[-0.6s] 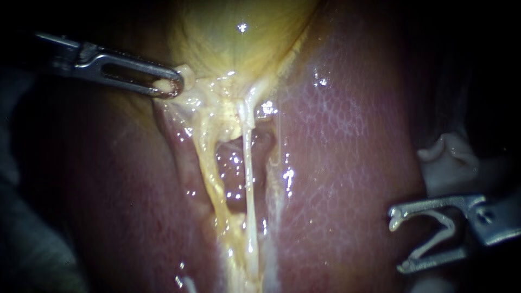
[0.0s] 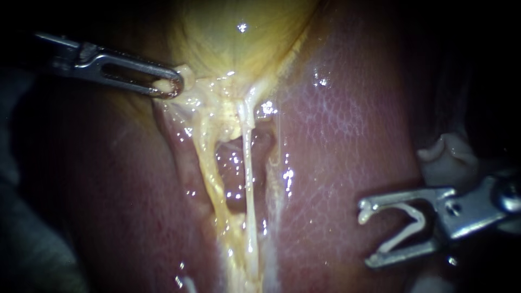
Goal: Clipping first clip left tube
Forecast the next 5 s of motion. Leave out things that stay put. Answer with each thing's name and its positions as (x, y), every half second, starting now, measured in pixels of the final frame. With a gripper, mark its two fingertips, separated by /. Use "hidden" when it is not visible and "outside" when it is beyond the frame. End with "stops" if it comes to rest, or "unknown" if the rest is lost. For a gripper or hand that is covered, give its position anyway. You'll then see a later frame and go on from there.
white surgical clip: (395, 224) (343, 211) (292, 198) (266, 192) (257, 191) (248, 190) (233, 199) (217, 212) (210, 224) stops
right gripper: (360, 204)/(366, 263) (311, 193)/(314, 247) (263, 182)/(261, 231) (239, 177)/(235, 223) (232, 177)/(227, 220) (224, 177)/(218, 216) (208, 187)/(203, 226) (190, 199)/(186, 239) (182, 210)/(180, 251) (178, 216)/(176, 244) (175, 221)/(174, 232)

